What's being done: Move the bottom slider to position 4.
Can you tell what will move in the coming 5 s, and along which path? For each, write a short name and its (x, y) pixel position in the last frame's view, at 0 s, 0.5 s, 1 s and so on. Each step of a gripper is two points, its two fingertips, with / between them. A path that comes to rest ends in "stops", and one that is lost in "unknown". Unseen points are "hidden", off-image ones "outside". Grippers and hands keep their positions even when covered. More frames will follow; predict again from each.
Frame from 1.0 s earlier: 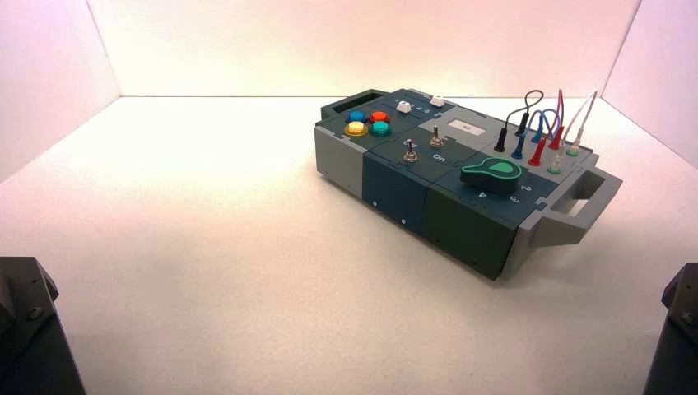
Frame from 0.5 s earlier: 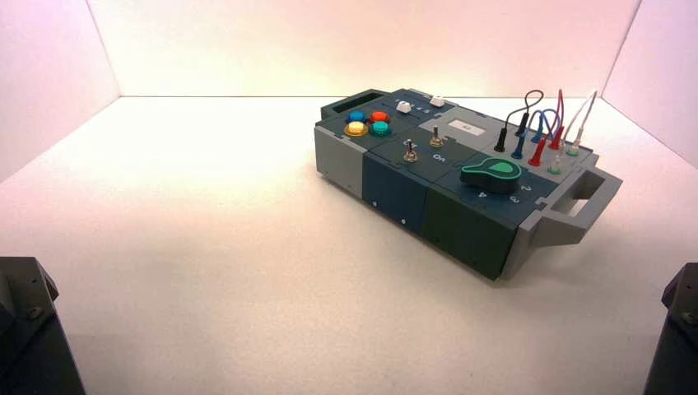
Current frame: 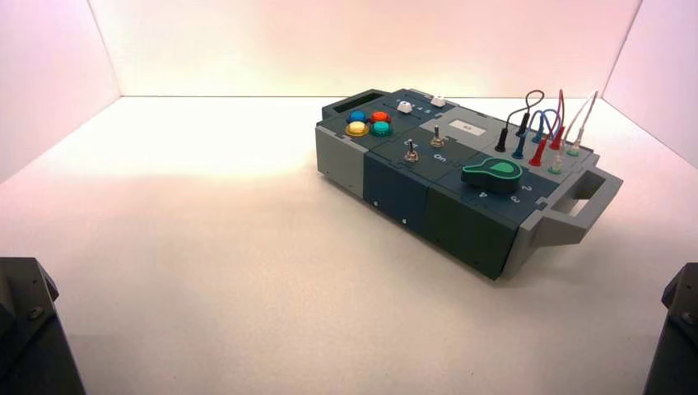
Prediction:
robot's left gripper: outside (343, 14)/(343, 14) (396, 72)/(396, 72) (397, 90)/(397, 90) (386, 93)/(386, 93) (387, 95)/(388, 95) (389, 97)/(389, 97) (395, 100)/(395, 100) (397, 102)/(397, 102) stops

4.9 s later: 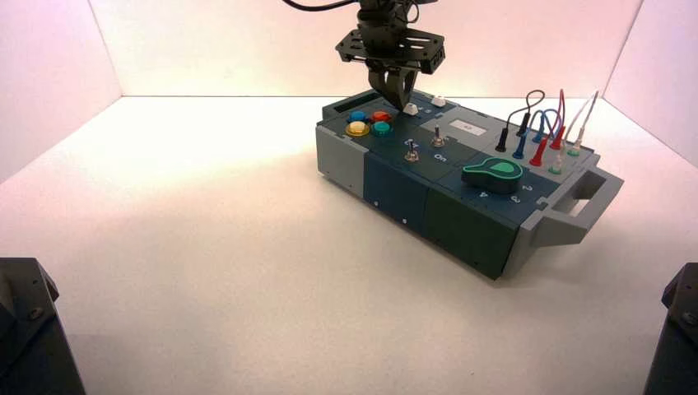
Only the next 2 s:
robot's left gripper: (400, 103)/(400, 103) (402, 104)/(402, 104) (400, 104)/(400, 104) (359, 77)/(359, 77) outside

